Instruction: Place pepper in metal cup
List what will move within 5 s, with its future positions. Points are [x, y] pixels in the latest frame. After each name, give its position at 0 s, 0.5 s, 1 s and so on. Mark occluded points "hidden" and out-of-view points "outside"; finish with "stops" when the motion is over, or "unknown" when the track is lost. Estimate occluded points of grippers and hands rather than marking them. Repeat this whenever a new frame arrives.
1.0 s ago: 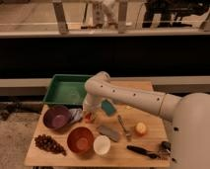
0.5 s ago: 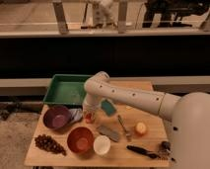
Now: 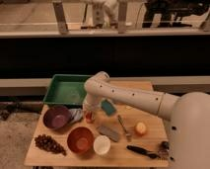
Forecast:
red chili pepper: [89, 116] [95, 120] [98, 120] stops

